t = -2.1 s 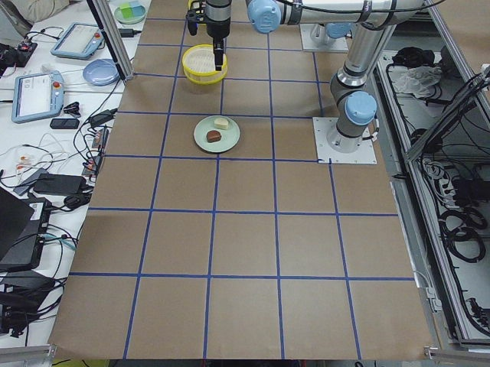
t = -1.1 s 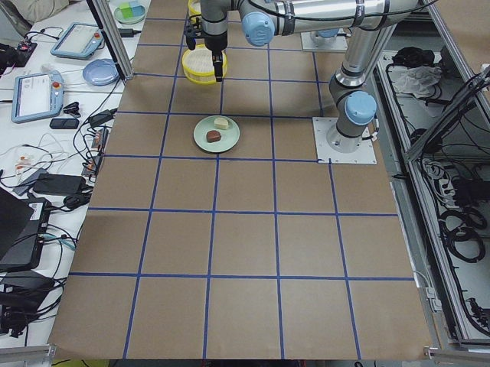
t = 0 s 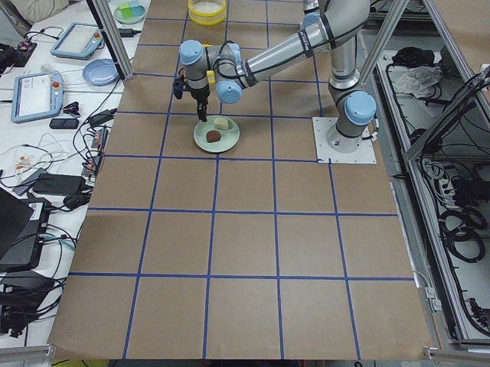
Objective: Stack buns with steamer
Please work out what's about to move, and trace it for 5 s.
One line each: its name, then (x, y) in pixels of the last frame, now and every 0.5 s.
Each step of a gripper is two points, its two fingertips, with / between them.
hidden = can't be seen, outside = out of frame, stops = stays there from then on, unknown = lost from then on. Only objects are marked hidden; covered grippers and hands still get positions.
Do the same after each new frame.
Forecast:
pale yellow bun: (221, 123) (221, 123) (221, 123) (221, 123) (221, 123) (221, 123) (221, 123) (221, 123) (221, 123) (217, 110) (211, 90)
robot's left gripper: (205, 121)/(206, 105) (214, 126)/(216, 111) (216, 126)/(217, 112) (217, 127)/(217, 114) (213, 124)/(213, 117) (207, 117)/(207, 117) (202, 112)/(202, 112) (215, 125)/(215, 114) (219, 127)/(218, 115) (219, 123)/(219, 122) (209, 110)/(209, 109)

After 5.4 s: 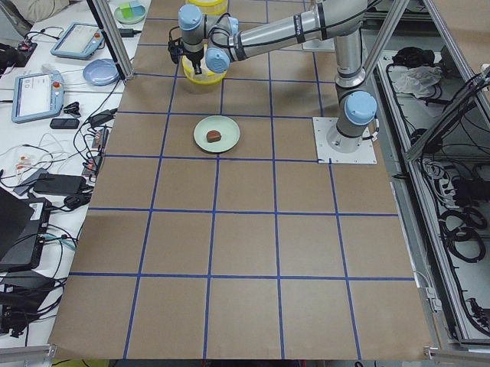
brown bun: (214, 136) (214, 136) (214, 136) (214, 136) (214, 136) (214, 136) (214, 136) (214, 136) (214, 136) (206, 129) (198, 109)
yellow steamer tier: (206, 2) (206, 2) (206, 2) (206, 2) (205, 11) (203, 25) (201, 39) (201, 46) (202, 49) stops
robot's left gripper: (197, 72)/(197, 71) (195, 58)/(195, 57) (200, 66)/(199, 64) (202, 66)/(196, 50) (192, 72)/(187, 54) (192, 112)/(189, 95) (205, 135)/(203, 119) (212, 140)/(208, 124) (213, 141)/(211, 133) (205, 136)/(204, 133) (193, 109)/(192, 107)
robot's right gripper: outside outside outside outside outside (206, 9)/(206, 8) (210, 29)/(210, 28) (211, 35)/(212, 35) (212, 37)/(213, 36) stops

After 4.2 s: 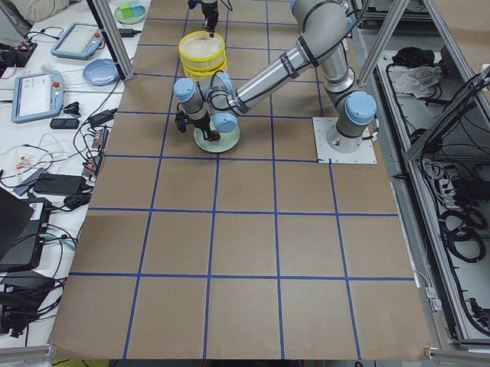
brown bun: (214, 136) (202, 125) (196, 97) (192, 71) (190, 61) (187, 51) (191, 48) (198, 48) (199, 54) (197, 53) hidden
robot's left gripper: (212, 140)/(211, 136) (200, 131)/(199, 128) (192, 94)/(192, 92) (187, 76)/(186, 73) (184, 65)/(184, 63) (184, 54)/(183, 51) (187, 48)/(187, 46) (196, 50)/(195, 48) (197, 58)/(195, 53) (200, 59)/(191, 41) (196, 59)/(189, 40)
robot's right gripper: (212, 38)/(213, 37) (212, 40)/(213, 39) (213, 41)/(213, 40) (213, 40)/(213, 39) (212, 39)/(213, 38) (213, 39)/(213, 38) (213, 40)/(214, 38) (211, 40)/(215, 34) (209, 18)/(215, 9) outside outside

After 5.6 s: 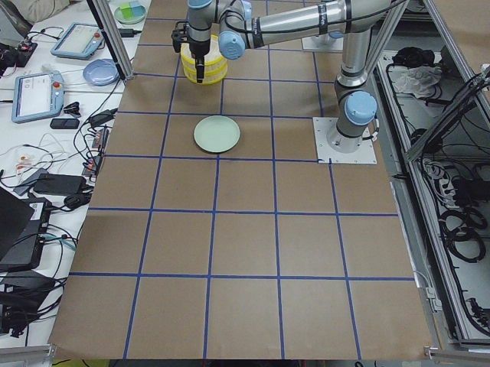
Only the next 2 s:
robot's left gripper: (200, 83)/(199, 67) (213, 85)/(209, 69) (220, 80)/(216, 64) stops

